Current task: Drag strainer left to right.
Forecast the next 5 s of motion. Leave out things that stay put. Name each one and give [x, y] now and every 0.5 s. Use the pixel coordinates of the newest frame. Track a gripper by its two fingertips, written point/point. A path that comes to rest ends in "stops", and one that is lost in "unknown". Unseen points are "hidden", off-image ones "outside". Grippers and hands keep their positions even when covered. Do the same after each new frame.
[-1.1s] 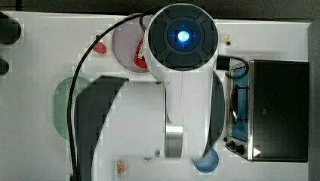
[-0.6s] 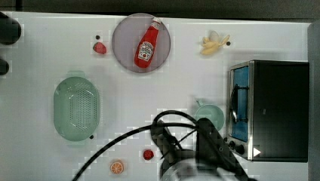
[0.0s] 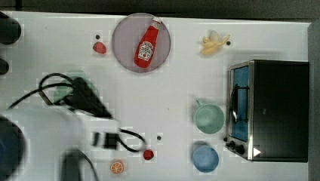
green oval strainer: [77, 108] [77, 108] [77, 108] [77, 108] [77, 108] [77, 108] [80, 108] [97, 109] [113, 108] [128, 106] [144, 105]
gripper: [104, 137]/[83, 109] [56, 134]/[44, 109] [61, 125]/[57, 102] [78, 117]/[77, 96] [86, 118]/[86, 97] [87, 117]/[86, 97] [95, 113]/[96, 92] [111, 119]/[112, 99] [130, 113]/[132, 93] [147, 112]/[148, 93] [159, 112]/[159, 92]

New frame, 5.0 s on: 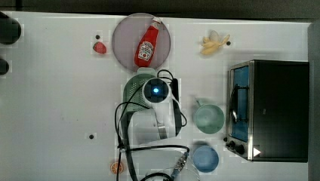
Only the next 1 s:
green oval strainer: [146, 105] [159, 106] [173, 107]
gripper: [161, 112]/[160, 92] [173, 115]/[173, 96] [186, 115]/[187, 95]

